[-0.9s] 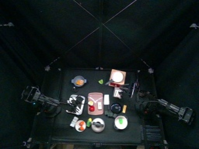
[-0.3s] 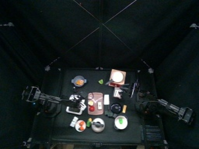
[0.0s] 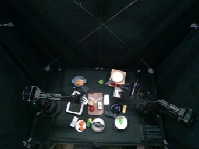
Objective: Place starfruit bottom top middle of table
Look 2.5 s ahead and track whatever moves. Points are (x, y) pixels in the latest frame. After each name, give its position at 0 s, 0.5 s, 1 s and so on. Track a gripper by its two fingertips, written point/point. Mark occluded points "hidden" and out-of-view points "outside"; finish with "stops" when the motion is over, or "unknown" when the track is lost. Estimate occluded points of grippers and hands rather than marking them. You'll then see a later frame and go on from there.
robot's left gripper: (83, 95)/(87, 99) (88, 85)/(92, 87) (93, 79)/(97, 81) (93, 78)/(98, 79) stops

